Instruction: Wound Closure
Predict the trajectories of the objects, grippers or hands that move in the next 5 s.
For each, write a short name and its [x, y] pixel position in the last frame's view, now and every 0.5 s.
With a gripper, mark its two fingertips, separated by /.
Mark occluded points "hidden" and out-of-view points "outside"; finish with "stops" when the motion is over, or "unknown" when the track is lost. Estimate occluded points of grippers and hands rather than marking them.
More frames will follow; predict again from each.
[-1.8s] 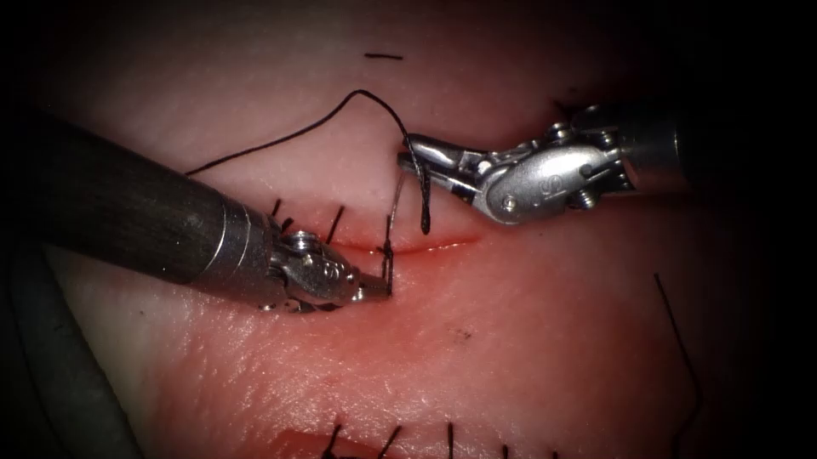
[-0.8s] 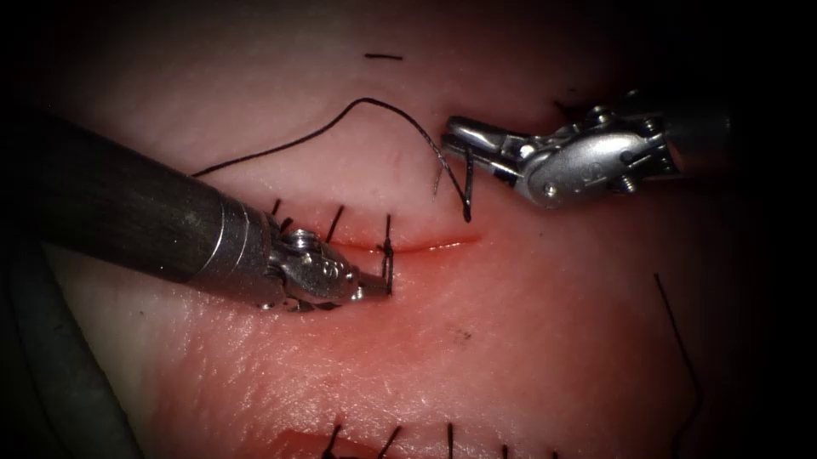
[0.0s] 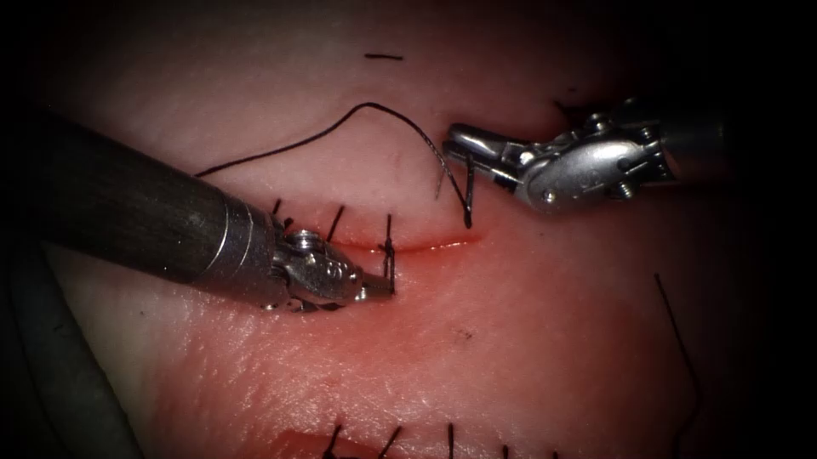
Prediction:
curved suture needle: [452, 172] [441, 187] [434, 200] [428, 209] [425, 218] [426, 212] [427, 206] [429, 198] [430, 194] [430, 200] [429, 205]
black suture thread: [361, 124] [363, 132] [365, 140] [360, 139] [358, 142] [350, 137] [342, 133] [336, 127] stops
left gripper: [391, 284]/[389, 293] [409, 277]/[408, 286] [427, 270]/[426, 279] [432, 273]/[430, 282] [433, 272]/[431, 281] [432, 280]/[431, 289] [432, 289]/[430, 298] [431, 295]/[430, 304] [429, 299]/[428, 308] stops
right gripper: [451, 130]/[444, 147] [438, 146]/[433, 163] [429, 161]/[424, 178] [420, 172]/[415, 189] [414, 182]/[409, 199] [417, 172]/[413, 190] [420, 163]/[416, 180] [423, 150]/[419, 167] [423, 144]/[419, 161] [420, 150]/[416, 168] [417, 157]/[412, 176]

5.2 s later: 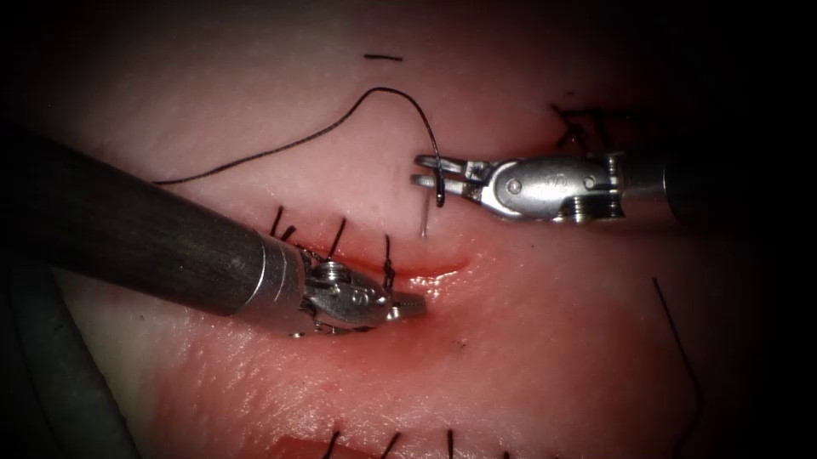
curved suture needle: [429, 208] [433, 199] [430, 195] [433, 193] [426, 199] [426, 208] [429, 215] [430, 231] [431, 243] [431, 257] [430, 266]
black suture thread: [332, 125] [332, 112] [327, 107] [324, 106] [318, 111] [318, 120] [315, 125] [313, 134] [314, 139] [314, 144] [316, 146]
right gripper: [416, 159]/[411, 179] [421, 139]/[419, 158] [415, 129]/[412, 148] [417, 124]/[415, 143] [407, 130]/[405, 147] [401, 144]/[398, 158] [403, 152]/[402, 166] [406, 177]/[403, 190] [409, 199]/[407, 210] [411, 222]/[410, 230] [409, 232]/[409, 240]

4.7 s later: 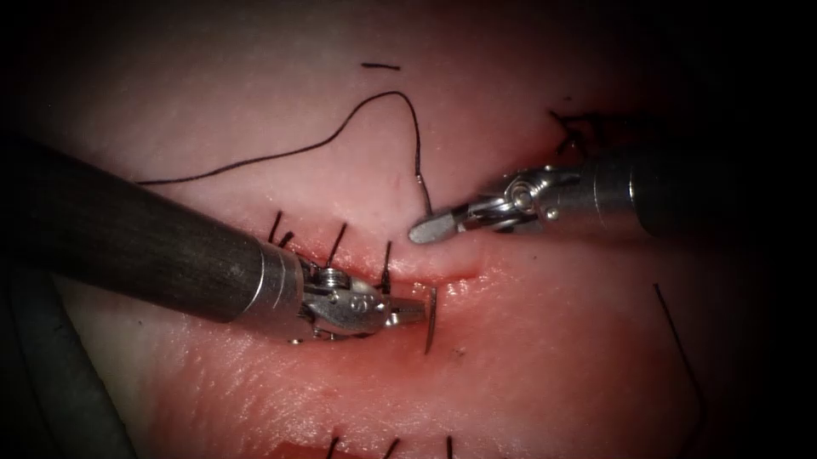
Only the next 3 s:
curved suture needle: [430, 264] [429, 267] [429, 262] [430, 253] [430, 244] [427, 239] [424, 236]
black suture thread: [314, 145] [320, 144] [328, 140] [334, 135] [340, 130] stops
left gripper: [425, 307]/[424, 316] [424, 306]/[422, 315] [426, 295]/[426, 319] [433, 279]/[434, 326] [439, 262]/[441, 333] [446, 271]/[447, 326] [453, 287]/[452, 315]
right gripper: [411, 231]/[411, 238] [408, 233]/[407, 240] [422, 211]/[419, 223] [450, 174]/[442, 194] [477, 137]/[465, 164] [480, 130]/[469, 154] [477, 130]/[469, 150]

